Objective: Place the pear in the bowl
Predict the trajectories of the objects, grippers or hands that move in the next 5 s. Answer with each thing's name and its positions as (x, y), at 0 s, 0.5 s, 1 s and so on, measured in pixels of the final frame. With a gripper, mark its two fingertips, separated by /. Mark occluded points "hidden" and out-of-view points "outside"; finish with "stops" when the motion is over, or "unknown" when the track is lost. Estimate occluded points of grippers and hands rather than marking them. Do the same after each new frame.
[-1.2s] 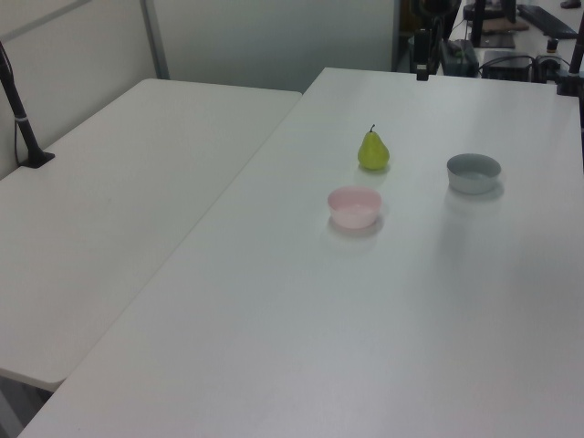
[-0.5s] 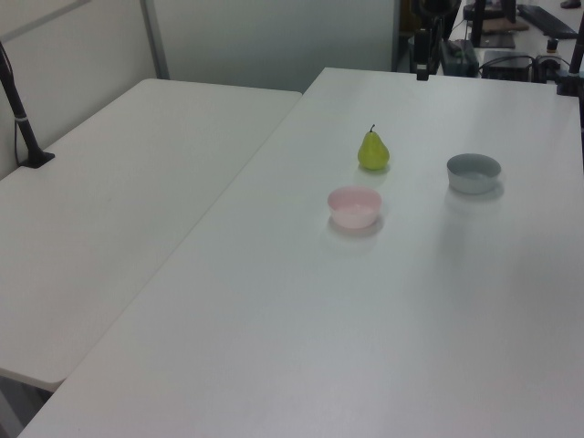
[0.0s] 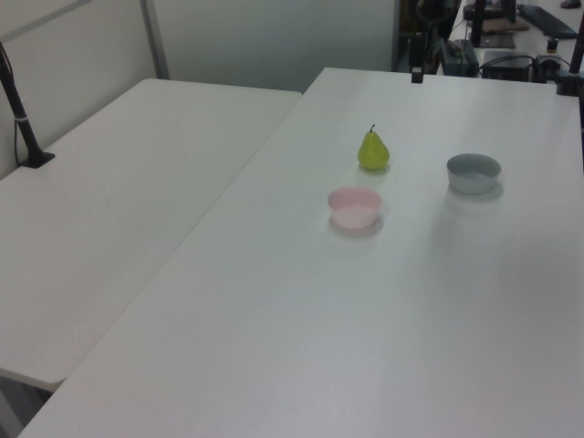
green pear: (373, 151) (373, 151) (373, 151) (373, 151) (373, 151) (373, 151) (373, 140) (382, 110) (378, 107) (364, 123) (359, 139)
gripper: (426, 64)/(417, 83) (416, 76)/(407, 94) (397, 98)/(387, 117) (384, 121)/(374, 140) (379, 139)/(369, 158) (377, 145)/(369, 160) (375, 138)/(367, 153) (389, 99)/(380, 113) (387, 95)/(378, 109) (367, 117)/(358, 132) (362, 132)/(354, 147)

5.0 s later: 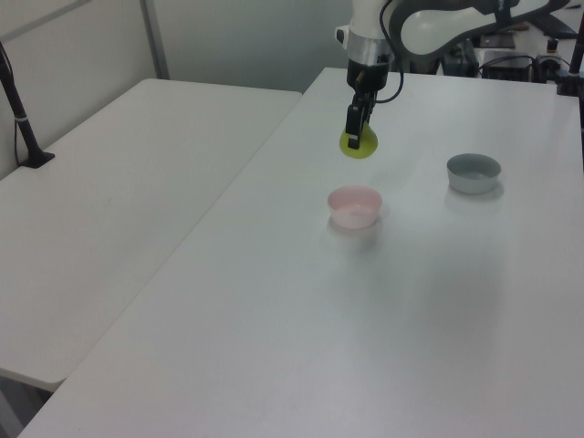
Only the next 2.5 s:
green pear: (359, 137) (359, 168) (354, 187) (352, 196) (355, 201) (355, 201)
gripper: (362, 131)/(353, 146) (361, 162)/(354, 178) (356, 181)/(348, 198) (354, 187)/(346, 204) (354, 179)/(344, 202) (378, 135)/(366, 156)

